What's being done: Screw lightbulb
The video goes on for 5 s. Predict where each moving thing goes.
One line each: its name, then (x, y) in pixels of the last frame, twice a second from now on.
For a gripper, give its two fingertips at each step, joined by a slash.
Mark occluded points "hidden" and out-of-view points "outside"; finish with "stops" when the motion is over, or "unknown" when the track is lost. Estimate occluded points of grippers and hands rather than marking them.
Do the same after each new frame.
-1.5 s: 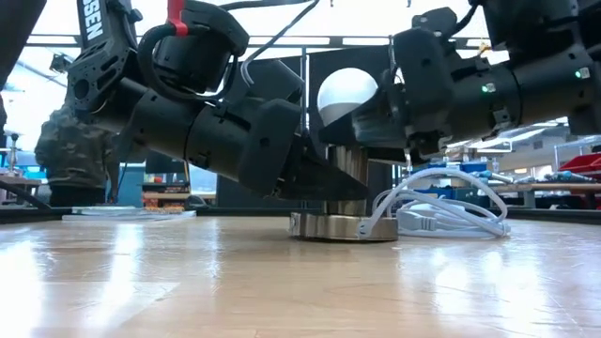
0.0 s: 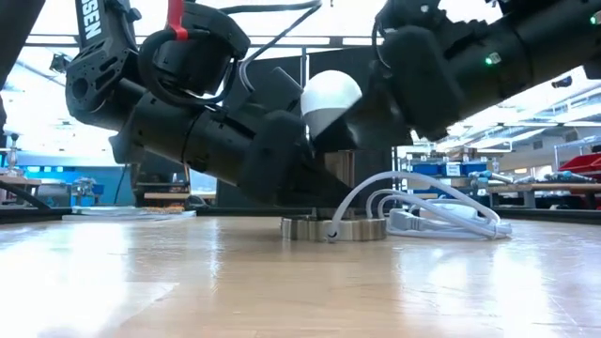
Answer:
white light bulb: (332, 112) (334, 108) (336, 105) (338, 101) (335, 101) (335, 93) (336, 91) stops
coiled white power cord with plug: (434, 213) (436, 213) (438, 214) (440, 214) (440, 214) (440, 215) (442, 215) (445, 215) (447, 215) stops
robot's left gripper: (342, 208)/(354, 211) (355, 213)/(358, 217) (356, 211)/(359, 215) (356, 211)/(359, 214) (355, 210)/(359, 213) (358, 212)/(357, 215) (363, 202)/(360, 205) (364, 200)/(362, 202) (364, 199)/(362, 200) (364, 198)/(363, 199) (361, 204)/(362, 205)
robot's right gripper: (318, 141)/(337, 144) (332, 158)/(320, 163) (354, 111)/(339, 129) (363, 118)/(343, 136) (370, 171)/(352, 177) (362, 120)/(336, 141) (366, 117)/(320, 138) (376, 125)/(321, 141) (361, 113)/(314, 124) (335, 117)/(300, 125) (325, 121)/(301, 129)

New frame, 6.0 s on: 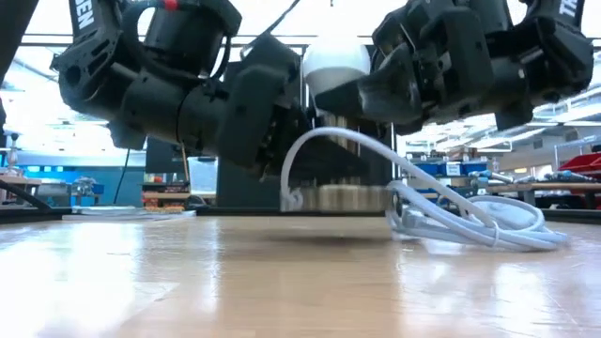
white light bulb: (337, 78) (339, 83) (336, 85) (336, 82) (339, 79) (358, 64) (362, 38) (356, 49) (349, 61) (342, 73) (338, 74)
metal lamp base with socket: (338, 175) (337, 172) (334, 170) (335, 165) (339, 165) (353, 163) (365, 142) (361, 150) (356, 159) (351, 167) (344, 156)
coiled white power cord with plug: (460, 215) (468, 217) (470, 218) (470, 218) (470, 218) (491, 219) (498, 233) (496, 234) (493, 235) (491, 236) (479, 233)
robot's left gripper: (360, 169)/(368, 166) (345, 164)/(358, 163) (338, 162)/(352, 161) (337, 155)/(355, 155) (340, 154)/(357, 154) (367, 152)/(377, 151) (387, 133)/(386, 123) (381, 125)/(376, 112) (379, 136)/(376, 123) (371, 161)/(374, 152) (351, 151)/(360, 148)
robot's right gripper: (321, 104)/(311, 116) (318, 113)/(317, 122) (314, 113)/(320, 123) (313, 110)/(325, 119) (330, 106)/(333, 116) (367, 67)/(331, 89) (375, 49)/(318, 77) (363, 47)/(318, 71) (351, 60)/(323, 77) (342, 91)/(322, 107) (332, 94)/(324, 105)

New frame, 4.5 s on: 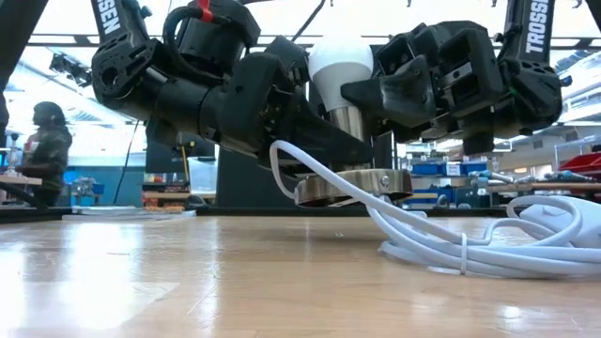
white light bulb: (342, 73) (338, 74) (333, 81) (338, 82) (339, 83) (343, 71) (355, 58) (351, 60) (347, 62) (337, 80) (332, 88)
metal lamp base with socket: (351, 167) (344, 156) (336, 158) (333, 158) (333, 158) (341, 157) (349, 148) (347, 147) (344, 146) (336, 156) (331, 161)
coiled white power cord with plug: (491, 236) (479, 233) (477, 231) (476, 230) (476, 230) (478, 231) (478, 231) (477, 231) stops
robot's left gripper: (371, 161)/(374, 152) (351, 151)/(360, 148) (339, 153)/(352, 151) (337, 151)/(351, 149) (338, 151)/(351, 148) (357, 150)/(362, 147) (366, 135)/(368, 130) (366, 132)/(368, 125) (360, 141)/(366, 136) (343, 153)/(356, 149) (337, 159)/(351, 155)
robot's right gripper: (342, 91)/(322, 107) (332, 94)/(324, 105) (319, 105)/(323, 112) (323, 106)/(331, 116) (323, 106)/(331, 115) (334, 99)/(325, 109) (355, 87)/(334, 97) (351, 83)/(333, 103) (344, 87)/(349, 112) (321, 112)/(342, 128) (313, 106)/(333, 118)

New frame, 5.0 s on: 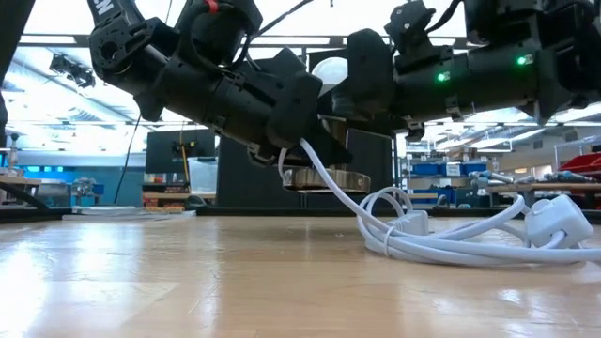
white light bulb: (332, 88) (336, 85) (339, 67) (345, 52) (350, 59) (343, 63) (337, 69) (339, 63) (342, 49) (347, 38) (347, 46)
metal lamp base with socket: (331, 161) (333, 164) (341, 155) (346, 145) (345, 145) (343, 145) (339, 151) (341, 149) (343, 145) (347, 134) (347, 138)
robot's left gripper: (337, 159)/(351, 155) (340, 162)/(352, 157) (361, 143)/(364, 137) (365, 133)/(368, 125) (362, 133)/(369, 125) (355, 137)/(366, 129) (348, 147)/(359, 141) (356, 140)/(364, 134) (362, 137)/(366, 128) (366, 126)/(370, 116) (362, 130)/(369, 121)
robot's right gripper: (313, 106)/(333, 118) (310, 109)/(321, 117) (326, 89)/(319, 102) (345, 71)/(323, 90) (339, 75)/(334, 99) (322, 86)/(338, 106) (319, 88)/(333, 100) (331, 85)/(336, 96) (347, 78)/(330, 89) (356, 61)/(328, 82) (338, 66)/(332, 88)

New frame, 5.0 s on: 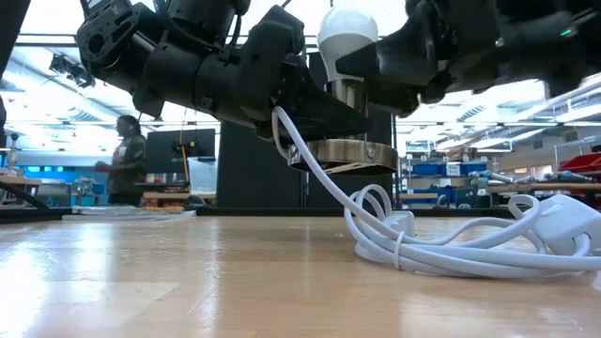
white light bulb: (347, 46) (340, 53) (333, 61) (326, 64) (327, 66) (326, 61) (330, 54) (334, 53) (348, 62) (343, 59) (342, 60)
metal lamp base with socket: (347, 138) (338, 140) (330, 143) (324, 142) (324, 144) (332, 147) (337, 144) (338, 142) (333, 146) stops
robot's left gripper: (362, 130)/(369, 121) (356, 134)/(366, 126) (344, 136)/(358, 132) (329, 135)/(346, 132) (330, 136)/(346, 133) (346, 138)/(357, 134) (352, 132)/(363, 126) (347, 135)/(359, 130) (344, 139)/(357, 135) stops
robot's right gripper: (338, 66)/(332, 88) (340, 87)/(354, 106) (327, 80)/(350, 99) (316, 86)/(335, 100) (320, 90)/(331, 97) (331, 91)/(337, 96) (338, 83)/(348, 95) (326, 85)/(344, 101) (360, 88)/(382, 92) (344, 81)/(361, 94) (347, 91)/(367, 99)

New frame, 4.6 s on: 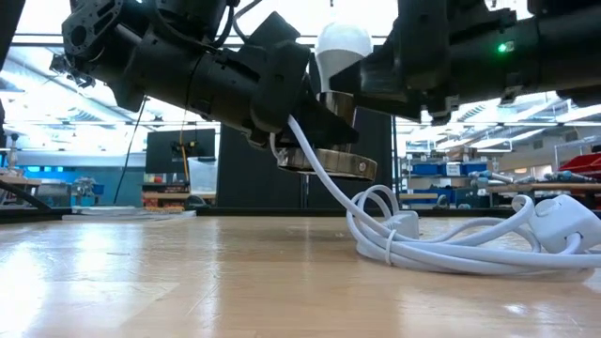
white light bulb: (342, 58) (342, 60) (342, 64) (341, 68) (340, 65) (339, 62) (339, 62) (340, 60) (344, 60) (350, 60) (369, 45)
robot's right gripper: (334, 82)/(351, 97) (376, 99)/(398, 103) (336, 82)/(348, 99) (387, 112)/(407, 121) (327, 85)/(340, 100) (381, 104)/(393, 118) (329, 77)/(341, 93) (369, 113)/(382, 122) (337, 88)/(347, 101) (316, 87)/(329, 97) (323, 80)/(331, 86)

